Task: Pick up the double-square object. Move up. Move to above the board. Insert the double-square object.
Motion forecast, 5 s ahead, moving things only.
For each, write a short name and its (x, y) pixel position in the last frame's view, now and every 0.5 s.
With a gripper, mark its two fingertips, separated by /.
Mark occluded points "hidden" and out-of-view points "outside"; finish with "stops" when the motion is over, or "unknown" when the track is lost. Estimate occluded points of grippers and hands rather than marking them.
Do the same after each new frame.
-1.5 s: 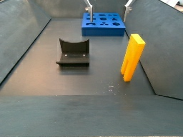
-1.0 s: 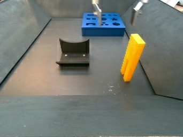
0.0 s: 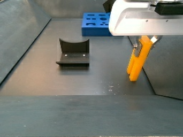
yellow double-square object: (139, 58) (141, 57) (142, 55) (144, 54) (146, 47) (146, 36) (145, 23) (146, 14) (148, 4) (131, 2) (118, 1)
gripper: (134, 55)/(146, 55) (137, 56)/(149, 56) (138, 56)/(150, 56) (139, 52)/(151, 51) (141, 45)/(154, 45) (140, 33)/(154, 33) (141, 17)/(155, 19) (144, 2)/(160, 4) outside outside outside

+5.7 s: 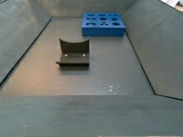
yellow double-square object: hidden hidden hidden hidden hidden (97, 1) (96, 1) (92, 2) (90, 3) (91, 5) (91, 7)
gripper: outside outside outside outside outside outside outside outside outside outside (89, 1)/(89, 3)

